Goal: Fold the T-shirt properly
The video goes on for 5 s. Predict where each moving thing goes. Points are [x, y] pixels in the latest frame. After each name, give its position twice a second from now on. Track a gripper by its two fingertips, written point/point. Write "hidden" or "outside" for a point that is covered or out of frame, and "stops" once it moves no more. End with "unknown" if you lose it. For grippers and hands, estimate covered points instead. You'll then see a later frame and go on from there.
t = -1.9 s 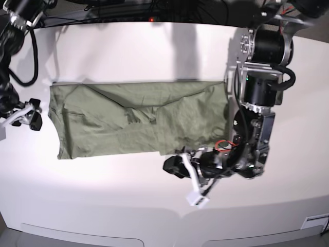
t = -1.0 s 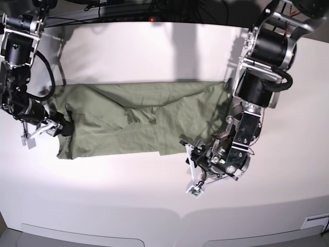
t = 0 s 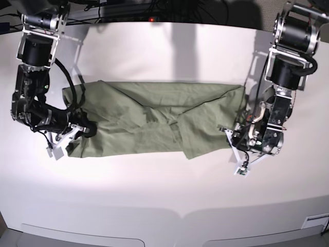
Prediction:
olive green T-shirt: [152, 119] [176, 121] [201, 122] [218, 126] [220, 124] stops
robot's left gripper: [247, 140]/[238, 136] [253, 163]/[244, 158] [302, 171]/[293, 167] [303, 171]/[293, 167] [303, 171]/[293, 167] [301, 171]/[292, 167] [301, 171]/[292, 167] [294, 171]/[285, 167] [255, 164]/[245, 158] [226, 146]/[215, 139] [238, 153]/[226, 149]
robot's right gripper: [95, 138]/[94, 138] [138, 170]/[136, 170] [207, 167]/[205, 167] [243, 164]/[236, 168] [276, 141]/[268, 149] [226, 137]/[217, 143] [250, 107]/[242, 115] [270, 116]/[263, 127] [186, 170]/[175, 176] [184, 149]/[174, 155] [196, 147]/[187, 153]

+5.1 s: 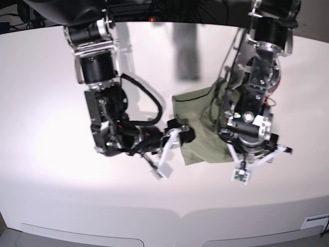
olive green T-shirt: [221, 122] [221, 122] [221, 128] [199, 136] [199, 136] [200, 136] [243, 119] [241, 120] [200, 129] [173, 131] [160, 131]
robot's left gripper: [257, 156]/[246, 153] [265, 115]/[254, 111] [263, 121]/[253, 117] [236, 119]/[226, 116] [236, 118]/[226, 115] [239, 119]/[230, 115] [306, 140]/[297, 136] [288, 119]/[279, 116] [244, 113]/[235, 110] [216, 109]/[206, 106] [202, 111]/[192, 107]
robot's right gripper: [204, 140]/[195, 146] [229, 142]/[220, 148] [229, 147]/[220, 154] [213, 146]/[203, 153] [205, 142]/[195, 148] [223, 132]/[213, 138] [256, 109]/[248, 117] [253, 125]/[245, 133] [228, 148]/[219, 155] [185, 147]/[176, 154] [165, 150]/[156, 156]

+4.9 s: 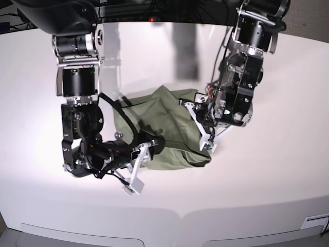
olive green T-shirt: [161, 131] [156, 131] [156, 131] [157, 131] [158, 130] [158, 130] [156, 129] [156, 127] [157, 124] [161, 119] [168, 101]
robot's left gripper: [205, 111]/[195, 107] [199, 116]/[189, 112] [202, 137]/[192, 132] [231, 157]/[221, 152] [249, 152]/[238, 149] [171, 134]/[161, 128] [164, 87]/[154, 81] [166, 91]/[158, 86] [169, 101]/[160, 96] [194, 112]/[185, 107] [204, 116]/[196, 111]
robot's right gripper: [171, 150]/[162, 156] [147, 150]/[138, 156] [154, 134]/[145, 140] [204, 110]/[195, 117] [227, 122]/[218, 130] [185, 173]/[174, 178] [159, 153]/[150, 159] [152, 142]/[142, 147] [143, 123]/[134, 130] [145, 95]/[137, 102] [165, 55]/[156, 64]

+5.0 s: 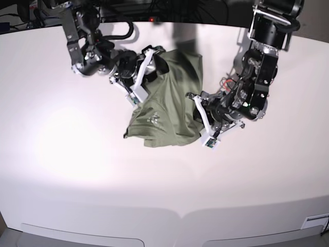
olive green T-shirt: [168, 101] [156, 96] [147, 89] [147, 89] [146, 90] [149, 100] [170, 117] [182, 123] [195, 128] stops
robot's left gripper: [204, 116]/[196, 111] [217, 118]/[208, 113] [237, 128]/[227, 125] [198, 120]/[187, 113] [139, 72]/[128, 64] [154, 72]/[145, 65] [188, 94]/[180, 87] [202, 98]/[194, 90] [221, 120]/[212, 112] [275, 131]/[262, 126] [302, 45]/[291, 41]
robot's right gripper: [165, 55]/[156, 64] [136, 61]/[126, 66] [87, 98]/[74, 102] [56, 143]/[43, 144] [48, 161]/[35, 162] [49, 161]/[35, 162] [48, 161]/[35, 162] [48, 161]/[35, 163] [55, 163]/[42, 166] [58, 116]/[46, 124] [49, 22]/[37, 27]

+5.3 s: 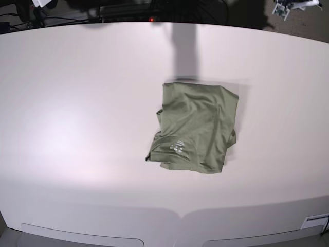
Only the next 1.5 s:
robot's left gripper: [287, 11]/[277, 5] outside outside outside

